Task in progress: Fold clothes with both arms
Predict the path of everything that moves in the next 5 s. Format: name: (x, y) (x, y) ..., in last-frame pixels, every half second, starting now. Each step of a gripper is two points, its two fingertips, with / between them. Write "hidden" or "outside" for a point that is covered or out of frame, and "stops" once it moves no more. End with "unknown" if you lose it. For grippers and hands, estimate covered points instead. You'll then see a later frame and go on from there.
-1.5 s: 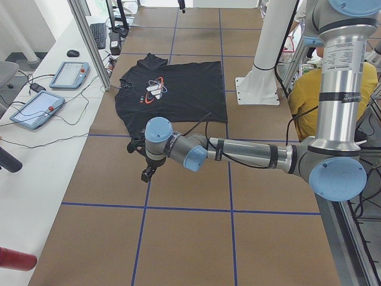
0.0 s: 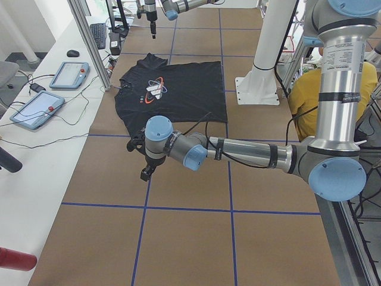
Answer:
robot's right gripper: (155, 40)/(155, 36) (147, 51)/(150, 46) (148, 55)/(150, 49) (149, 56)/(151, 51) (150, 56)/(151, 53) (150, 56)/(151, 54) (150, 54)/(150, 54) (154, 50)/(154, 50) (152, 55)/(152, 55) (149, 67)/(149, 67) (150, 73)/(150, 73)

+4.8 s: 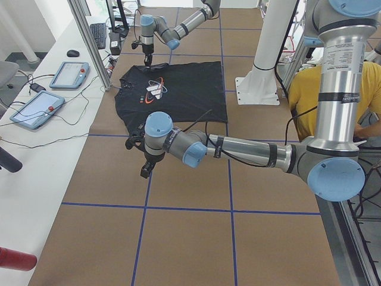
robot's left gripper: (147, 174)/(158, 158) (143, 173)/(154, 157) (127, 164)/(137, 148) (128, 136)/(136, 122) (128, 132)/(136, 121) (129, 139)/(135, 130) (129, 139)/(133, 132) (128, 139)/(132, 132) (130, 139)/(133, 132) (130, 137)/(133, 133) (131, 131)/(131, 131)
robot's right gripper: (150, 72)/(150, 72) (150, 75)/(150, 75) (147, 78)/(149, 74) (149, 73)/(152, 69) (156, 64)/(159, 61) (160, 62)/(163, 58) (162, 63)/(164, 60) stops

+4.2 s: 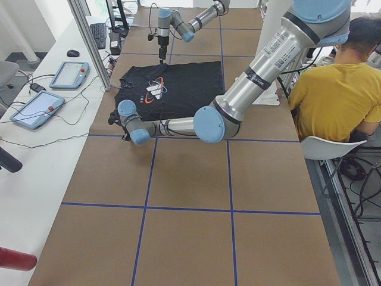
robot's left gripper: (130, 138)/(133, 133) (131, 135)/(132, 135) (132, 127)/(132, 127) (136, 113)/(136, 113) (141, 96)/(141, 96) (140, 92)/(140, 92) (139, 93)/(140, 92) (141, 94)/(144, 82) (146, 95)/(149, 82) (147, 92)/(150, 78) (148, 90)/(151, 76)
robot's right gripper: (162, 64)/(165, 60) (162, 65)/(165, 61) (163, 65)/(165, 61) (163, 66)/(165, 62) (163, 66)/(165, 62) (163, 67)/(165, 62) (163, 67)/(165, 63) (164, 67)/(168, 63) (181, 64)/(187, 61) (203, 58)/(208, 55) (213, 62)/(219, 58)

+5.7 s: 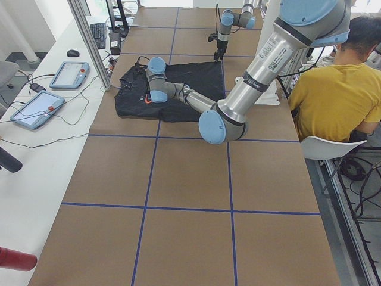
robot's left gripper: (148, 90)/(151, 76) (148, 90)/(151, 76) (148, 91)/(151, 77) (151, 91)/(153, 77) (169, 98)/(168, 83) (201, 109)/(197, 95) (214, 118)/(210, 107) (223, 120)/(219, 110) (226, 123)/(222, 114) (228, 123)/(225, 115) (228, 121)/(227, 117)
robot's right gripper: (216, 65)/(221, 60) (217, 65)/(221, 61) (218, 65)/(220, 63) (219, 63)/(220, 63) (222, 60)/(222, 59) (223, 58)/(223, 57) stops

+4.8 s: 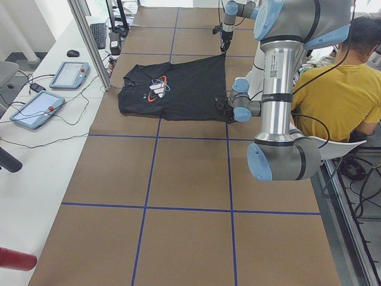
black printed T-shirt: (175, 90) (175, 90) (177, 89) (181, 87) (174, 87) (168, 87) (163, 88) stops
robot's left gripper: (229, 122)/(226, 116) (228, 119)/(228, 119) (232, 111)/(232, 111) (236, 100)/(236, 99) (214, 94)/(213, 94) (187, 103)/(187, 103) (168, 105)/(168, 105) (160, 102)/(159, 102) (161, 101)/(161, 101) (165, 101)/(165, 100) (159, 101)/(159, 101)
robot's right gripper: (224, 57)/(224, 57) (224, 57)/(224, 57) (226, 55)/(226, 55) (229, 50)/(229, 50) (214, 48)/(214, 48) (191, 46)/(191, 46) (173, 43)/(173, 43) (163, 42)/(163, 42) (166, 39)/(166, 39) (169, 35)/(169, 35) (162, 36)/(162, 36)

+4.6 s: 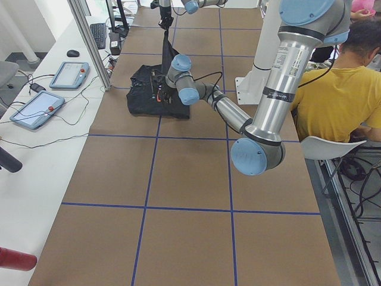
robot's left gripper: (164, 101)/(164, 101) (156, 101)/(156, 101) (148, 104)/(147, 104) (144, 112)/(144, 111) (144, 113)/(144, 113) (143, 115)/(142, 115) (139, 116)/(138, 109) (138, 111)/(135, 102) (137, 107)/(135, 98) stops
robot's right gripper: (167, 35)/(167, 35) (160, 37)/(160, 37) (158, 45)/(158, 45) (159, 51)/(159, 51) (153, 54)/(154, 54) (150, 55)/(151, 55) (144, 57)/(150, 53) (156, 56)/(164, 53) (174, 58)/(182, 55) (181, 63)/(187, 60) (184, 63)/(185, 62)

